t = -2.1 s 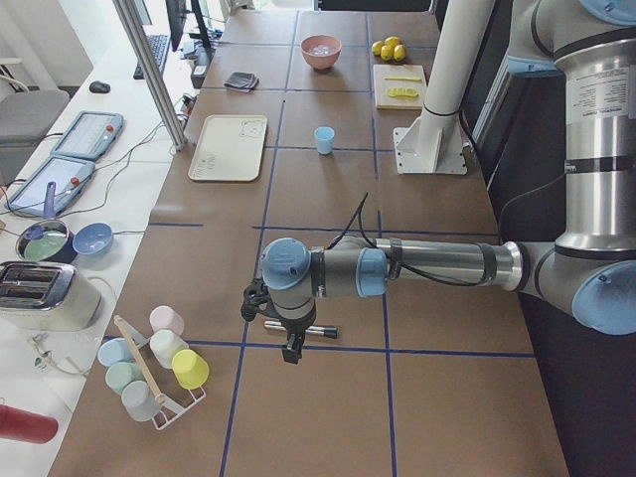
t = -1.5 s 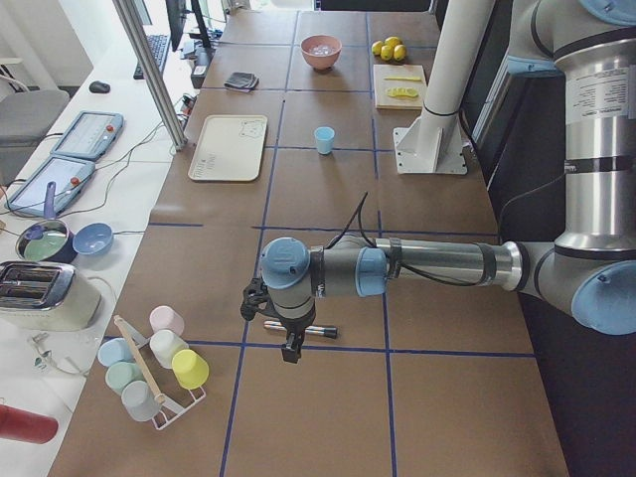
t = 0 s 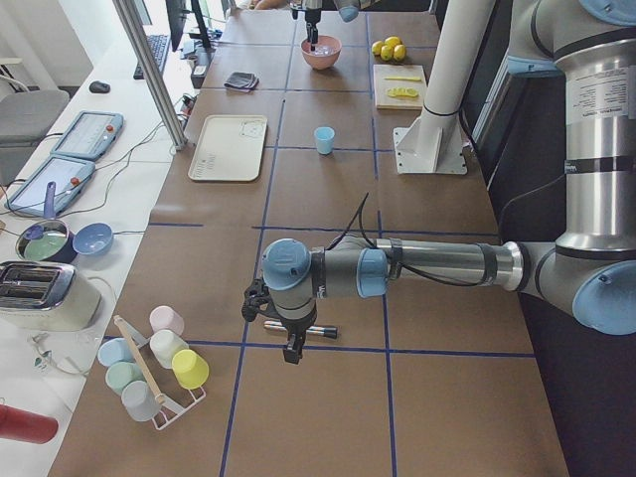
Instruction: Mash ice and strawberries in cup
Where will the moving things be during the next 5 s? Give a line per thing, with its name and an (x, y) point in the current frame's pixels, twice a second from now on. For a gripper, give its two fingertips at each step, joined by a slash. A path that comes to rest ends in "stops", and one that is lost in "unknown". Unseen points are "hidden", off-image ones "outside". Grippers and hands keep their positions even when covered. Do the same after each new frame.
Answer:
clear ice cube: (317, 52) (317, 52) (316, 50) (314, 46) (311, 42) (307, 51) (301, 62) (306, 87) (318, 119) (322, 125) (326, 130)
robot's right gripper: (313, 51)/(310, 43) (317, 54)/(313, 47) (318, 55)/(316, 49) (318, 54)/(317, 51) (312, 45)/(311, 42) (300, 41)/(299, 39) (298, 61)/(296, 58) (309, 88)/(308, 85) (320, 121)/(320, 116) (328, 132)/(327, 128) (330, 135)/(329, 123)

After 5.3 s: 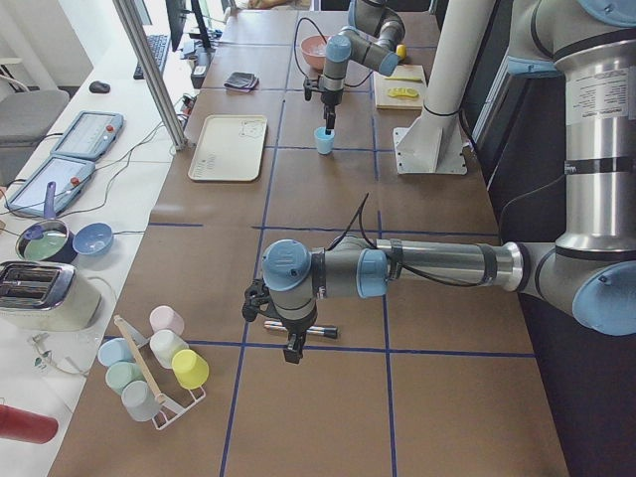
robot's right gripper: (330, 135)/(328, 120) (318, 114)/(317, 101) (310, 73)/(308, 62) (315, 44)/(313, 33) (324, 43)/(321, 32) (325, 47)/(323, 39) (324, 50)/(322, 42) (326, 51)/(324, 44) stops

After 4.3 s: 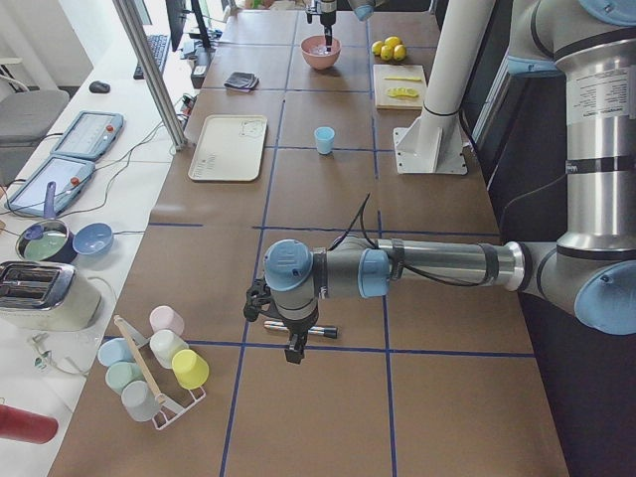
clear ice cube: (328, 51) (325, 47) (321, 43) (318, 48) (315, 79) (319, 99) (323, 120) (326, 133) hidden hidden hidden
robot's right gripper: (329, 51)/(328, 45) (328, 50)/(327, 48) (327, 44)/(326, 42) (315, 49)/(314, 47) (316, 82)/(316, 78) (325, 114)/(326, 111) (330, 128)/(330, 124) (328, 134)/(329, 122) (315, 117)/(317, 104) (316, 72)/(314, 60) (318, 41)/(314, 29)

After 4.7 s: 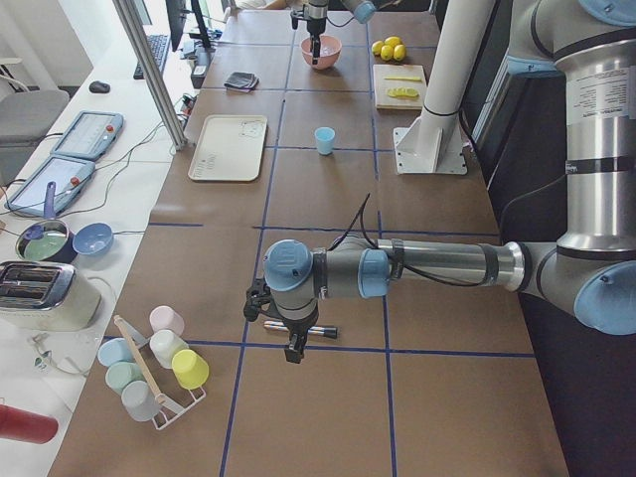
clear ice cube: (323, 51) (323, 51) (323, 51) (323, 51) (323, 51) (323, 51) (321, 48) (318, 45) (315, 47) (311, 62) (311, 83)
robot's right gripper: (315, 55)/(312, 44) (322, 38)/(317, 27) (324, 44)/(319, 34) (323, 47)/(320, 37) (322, 49)/(319, 40) (322, 51)/(320, 43) (323, 52)/(321, 45) (323, 49)/(322, 47) (314, 44)/(312, 41) (308, 69)/(307, 67) (316, 102)/(316, 99)

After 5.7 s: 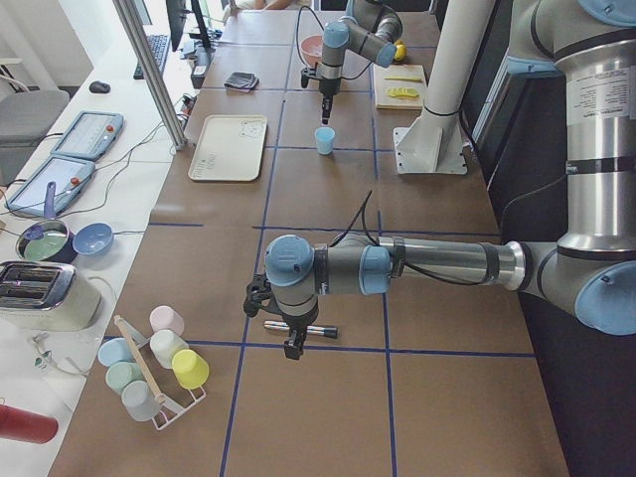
robot's left gripper: (299, 351)/(310, 316) (299, 351)/(310, 316) (299, 351)/(310, 316) (292, 346)/(304, 311) (280, 339)/(295, 306) (277, 336)/(293, 304) (269, 330)/(286, 298) (267, 309)/(285, 280) (286, 277)/(296, 250) (306, 266)/(313, 243) (316, 271)/(322, 248)
robot's right gripper: (327, 127)/(328, 123) (328, 131)/(328, 119) (312, 119)/(314, 105) (285, 76)/(284, 64) (291, 28)/(286, 19) (318, 7)/outside (327, 0)/outside stops

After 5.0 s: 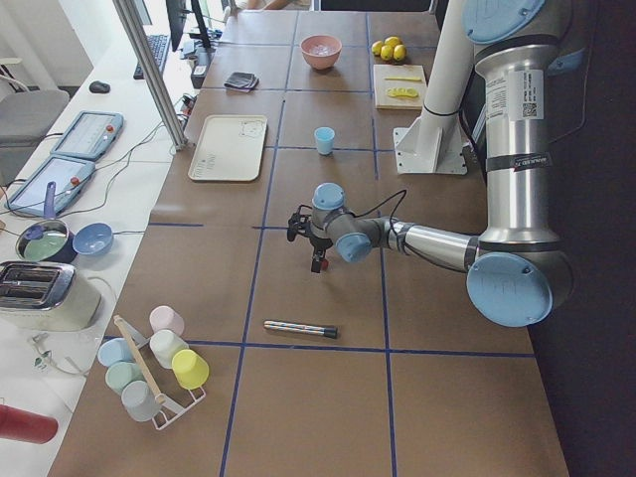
robot's left gripper: (316, 270)/(322, 248) (320, 275)/(325, 253) (321, 266)/(323, 259) (318, 235)/(320, 227) (315, 169)/(317, 163) (323, 130)/(323, 125) (324, 121)/(324, 115) (323, 120)/(323, 115) (323, 125)/(323, 110) (300, 156)/(306, 140) (254, 222)/(269, 200)

